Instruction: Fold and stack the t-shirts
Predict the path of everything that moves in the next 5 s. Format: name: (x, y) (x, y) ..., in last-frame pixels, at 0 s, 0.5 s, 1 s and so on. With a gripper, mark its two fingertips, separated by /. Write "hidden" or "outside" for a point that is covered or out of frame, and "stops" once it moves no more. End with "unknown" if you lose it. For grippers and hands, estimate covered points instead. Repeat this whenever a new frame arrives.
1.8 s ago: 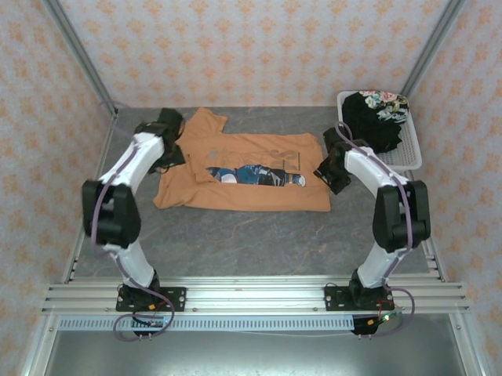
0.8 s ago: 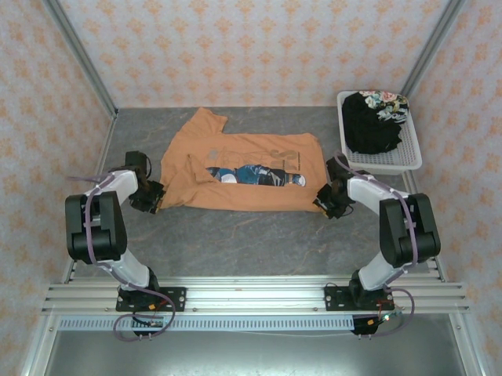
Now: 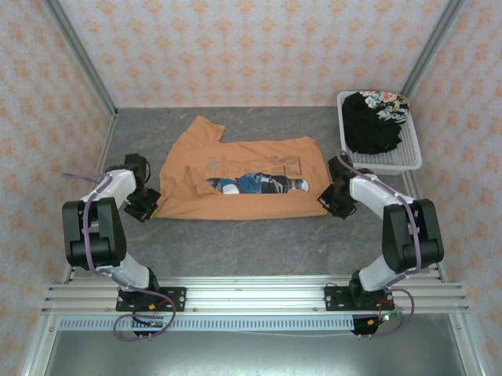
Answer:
orange t-shirt: (240, 175) (242, 186) stops
robot's left gripper: (150, 215)/(150, 215) (145, 232)/(153, 224) (176, 207)/(187, 194) (193, 206)/(199, 199) (204, 189)/(204, 189) (218, 183)/(219, 183) (189, 203)/(195, 200) (166, 230)/(170, 228) (152, 212)/(154, 211) (148, 220)/(157, 215) (162, 230)/(172, 226)
robot's right gripper: (330, 211)/(330, 211) (329, 221)/(337, 227) (297, 189)/(309, 198) (289, 181)/(300, 190) (292, 184)/(301, 193) (294, 187)/(303, 196) (313, 205)/(318, 209) (324, 222)/(328, 225) (330, 225)/(332, 226) stops

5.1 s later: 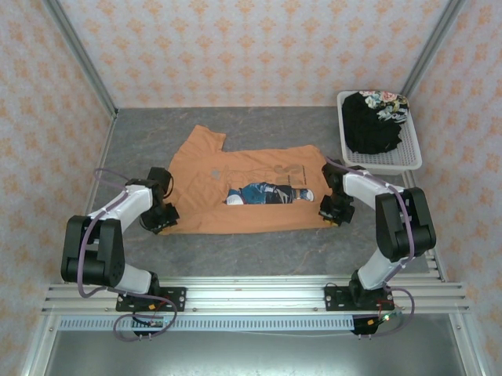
orange t-shirt: (245, 186) (245, 186) (245, 186) (245, 186) (245, 186) (245, 186) (244, 191) (242, 198) (241, 203) stops
robot's left gripper: (163, 229)/(170, 226) (162, 229)/(162, 229) (159, 219)/(159, 219) (156, 227)/(156, 227) (156, 210)/(164, 208) (182, 209)/(188, 206) (171, 227)/(178, 225) (164, 202)/(176, 196) (183, 141)/(196, 136) (187, 139)/(200, 135) (192, 139)/(194, 138)
robot's right gripper: (331, 222)/(333, 223) (331, 222)/(333, 223) (332, 222)/(333, 223) (332, 222)/(333, 223) (329, 210)/(335, 213) (320, 207)/(325, 209) (320, 229)/(324, 231) (315, 205)/(324, 209) (309, 160)/(318, 164) (307, 156)/(316, 161) (309, 163)/(319, 168)

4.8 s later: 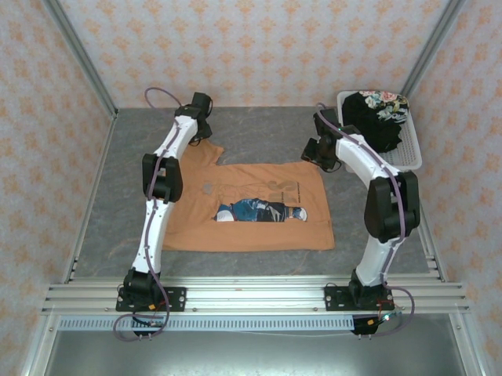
orange t-shirt: (241, 203) (241, 203) (241, 203) (241, 202) (240, 201) (240, 208) (239, 218) (239, 220) stops
robot's left gripper: (190, 139)/(199, 136) (192, 139)/(192, 139) (197, 141)/(197, 141) (197, 141)/(197, 141) (192, 129)/(192, 129) (177, 165)/(177, 165) (164, 208)/(164, 208) (160, 222)/(160, 222) (161, 232)/(161, 232) (164, 234)/(164, 234) (166, 235)/(166, 235)
robot's right gripper: (307, 158)/(317, 163) (309, 162)/(318, 166) (307, 161)/(317, 165) (313, 162)/(314, 162) (314, 158)/(314, 158) (317, 166)/(317, 166) (326, 194)/(326, 194) (327, 202)/(327, 202) (328, 214)/(331, 215) (324, 207)/(329, 210) (324, 218)/(324, 218)

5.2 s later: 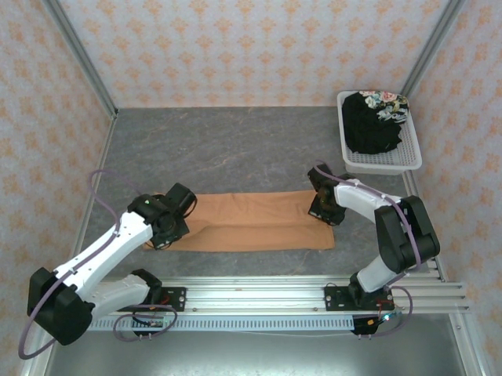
orange t-shirt: (239, 222) (239, 222) (239, 222) (239, 222) (239, 222) (240, 220) (243, 211) (253, 199) (266, 187) (268, 181) (266, 178)
robot's left gripper: (171, 236)/(171, 235) (179, 236)/(179, 236) (166, 230)/(166, 230) (157, 230)/(157, 230) (145, 221)/(161, 214) (172, 235)/(177, 232) (171, 224)/(175, 222) (215, 148)/(218, 146) (222, 132)/(229, 126) (232, 145)/(234, 142) (240, 136)/(241, 134)
robot's right gripper: (324, 218)/(324, 218) (324, 218)/(325, 218) (324, 218)/(325, 218) (324, 218)/(325, 218) (324, 214)/(327, 215) (318, 209)/(319, 209) (319, 204)/(319, 204) (316, 228)/(316, 228) (297, 210)/(302, 213) (282, 172)/(282, 172) (277, 175)/(277, 175)

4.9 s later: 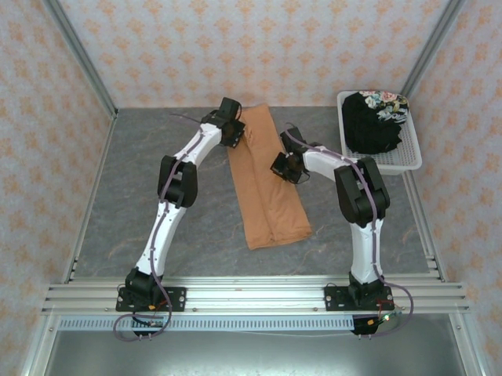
orange t-shirt: (267, 179) (263, 178) (260, 176) (260, 176) (260, 176) (260, 176) (260, 176) (260, 175) (260, 170) (260, 166) (259, 160)
robot's left gripper: (238, 138)/(239, 136) (241, 132)/(245, 125) (215, 141)/(225, 129) (218, 246)/(231, 240) (229, 242)/(237, 238) (231, 241)/(234, 239) (238, 237)/(239, 237) (236, 245)/(236, 245) (235, 241)/(235, 241) (236, 192)/(236, 192) (234, 160)/(234, 160)
robot's right gripper: (277, 175)/(277, 175) (275, 175)/(275, 175) (279, 159)/(285, 164) (291, 227)/(300, 233) (288, 234)/(296, 239) (288, 234)/(294, 239) (285, 236)/(288, 238) (290, 241)/(290, 241) (294, 243)/(294, 243) (289, 190)/(289, 190) (281, 156)/(281, 156)

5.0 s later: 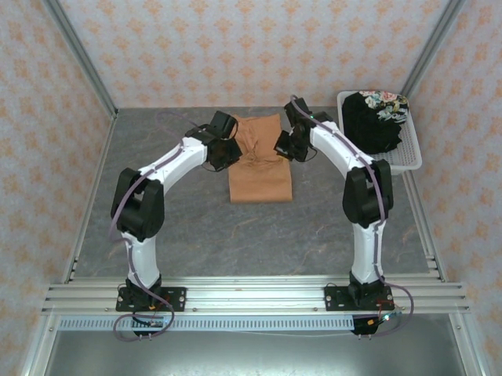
orange t-shirt: (259, 160) (259, 159) (259, 159) (259, 159) (261, 143) (259, 153) (261, 189) (264, 199) (263, 193) (262, 188) (261, 187)
robot's left gripper: (234, 160)/(234, 160) (233, 157)/(241, 153) (217, 184)/(229, 174) (231, 204)/(241, 194) (240, 182)/(240, 182) (234, 165)/(234, 165) (232, 239)/(232, 239) (234, 227)/(234, 227) (234, 190)/(234, 190) (233, 164)/(241, 158) (225, 163)/(234, 156)
robot's right gripper: (282, 156)/(282, 156) (276, 151)/(282, 155) (286, 167)/(297, 174) (282, 189)/(292, 196) (284, 181)/(284, 181) (286, 165)/(286, 165) (287, 236)/(287, 236) (293, 230)/(293, 230) (295, 190)/(295, 190) (290, 172)/(291, 173) (292, 157)/(299, 164)

